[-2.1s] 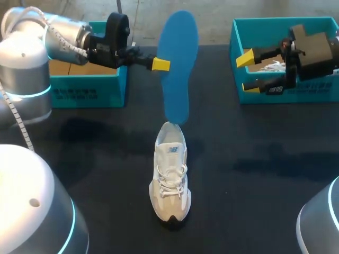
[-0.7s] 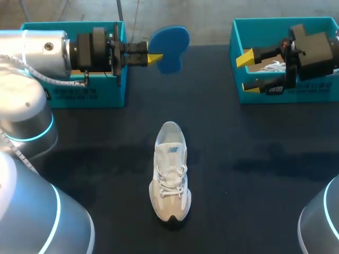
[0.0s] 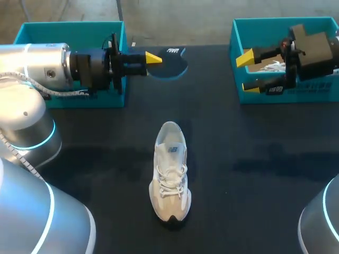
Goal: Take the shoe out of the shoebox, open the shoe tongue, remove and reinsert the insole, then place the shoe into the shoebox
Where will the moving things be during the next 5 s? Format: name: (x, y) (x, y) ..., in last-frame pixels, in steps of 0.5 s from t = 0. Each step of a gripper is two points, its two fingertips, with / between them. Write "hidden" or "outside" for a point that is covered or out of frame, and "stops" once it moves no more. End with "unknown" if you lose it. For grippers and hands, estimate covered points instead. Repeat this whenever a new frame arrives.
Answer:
black and blue insole: (168, 64) (167, 66) (169, 65) (174, 62) (177, 62) (179, 61) (180, 61) (180, 61) (180, 60) (182, 57) (183, 51)
robot's left gripper: (162, 63)/(162, 65) (161, 64)/(161, 66) (162, 64)/(162, 65) (168, 61)/(168, 63) (170, 60)/(170, 62) (172, 59)/(173, 61) (173, 60)/(173, 62) (173, 60)/(173, 61) (172, 57)/(173, 63) (161, 52)/(163, 78) (150, 55)/(151, 89)
robot's right gripper: (237, 67)/(242, 88) (237, 65)/(242, 86) (223, 63)/(228, 85) (207, 60)/(211, 83) (192, 59)/(197, 80) (182, 64)/(186, 78) (178, 65)/(181, 76) (178, 67)/(180, 74) (178, 68)/(178, 69) (181, 67)/(181, 67) (183, 64)/(183, 64)

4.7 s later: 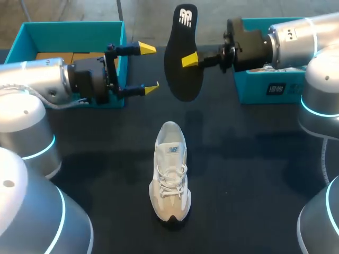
black and blue insole: (184, 55) (183, 48) (184, 48) (184, 48) (188, 51) (187, 54) (186, 64) (180, 77) (179, 82) (178, 88) (176, 94)
robot's left gripper: (155, 52)/(158, 83) (147, 59)/(148, 93) (147, 63)/(148, 97) (147, 67)/(149, 99) (145, 97)/(145, 124) (143, 113)/(144, 137) (139, 121)/(140, 144) (139, 129)/(140, 152) (138, 125)/(137, 147) (138, 116)/(138, 138) (139, 119)/(138, 141)
robot's right gripper: (182, 65)/(182, 66) (182, 61)/(182, 62) (182, 63)/(182, 63) (182, 63)/(182, 63) (186, 69)/(186, 69) (183, 70)/(183, 70) (182, 83)/(183, 83) (177, 98)/(177, 98) (176, 99)/(177, 98) (175, 112)/(175, 112) (172, 115)/(172, 115)

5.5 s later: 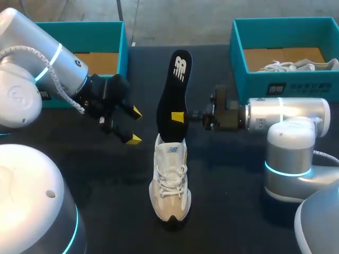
black and blue insole: (174, 100) (173, 107) (173, 114) (172, 122) (172, 130) (171, 130) (170, 130) (170, 131) (170, 134) (170, 141) (170, 143)
robot's right gripper: (172, 117)/(172, 117) (171, 123)/(171, 122) (171, 130)/(172, 130) (170, 138)/(171, 138) (171, 145)/(171, 145) (169, 147)/(170, 145) (168, 144)/(170, 139) (165, 137)/(167, 132) (165, 134)/(165, 134) (167, 146)/(167, 145) (167, 149)/(167, 149)

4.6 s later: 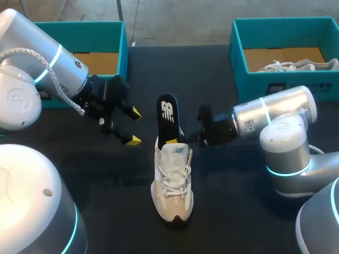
black and blue insole: (170, 142) (170, 143) (170, 143) (171, 150) (171, 151) (171, 156) (171, 159) (171, 162) (171, 168) (172, 171) (172, 171)
robot's right gripper: (167, 147)/(167, 147) (166, 147)/(166, 146) (166, 142)/(167, 139) (167, 148)/(167, 148) (166, 145)/(168, 141) (166, 142)/(166, 141) (167, 151)/(167, 151) (166, 140)/(167, 138) (168, 148)/(168, 148) (167, 151)/(168, 149) (166, 143)/(168, 140)

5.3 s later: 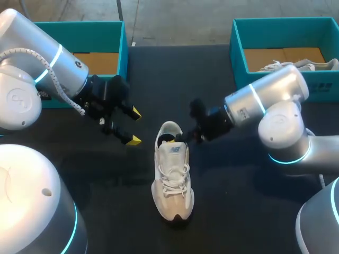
robot's left gripper: (138, 120)/(139, 142) (138, 120)/(139, 142) (139, 119)/(138, 142) (138, 118)/(138, 141) (135, 115)/(133, 138) (128, 107)/(125, 130) (120, 95)/(115, 118) (114, 83)/(106, 105) (107, 66)/(99, 89) (105, 63)/(98, 86) (105, 63)/(98, 86)
robot's right gripper: (167, 149)/(167, 148) (165, 149)/(166, 145) (163, 148)/(168, 137) (163, 144)/(168, 132) (169, 133)/(178, 124) (177, 130)/(181, 127) (178, 127)/(178, 127) (177, 130)/(177, 130) (168, 131)/(168, 131) (167, 138)/(167, 138) (168, 143)/(168, 143)

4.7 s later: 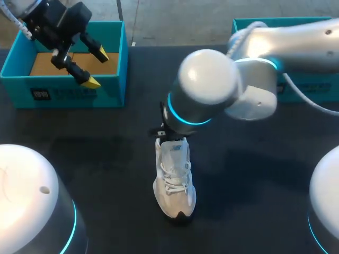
robot's right gripper: (168, 141)/(168, 141) (167, 145)/(167, 145) (172, 152)/(172, 152) (173, 151)/(173, 151) (170, 140)/(170, 140) (169, 147)/(169, 147) (168, 139)/(168, 139) (171, 145)/(171, 145) (177, 147)/(177, 147) (174, 150)/(174, 150) (171, 156)/(173, 155)

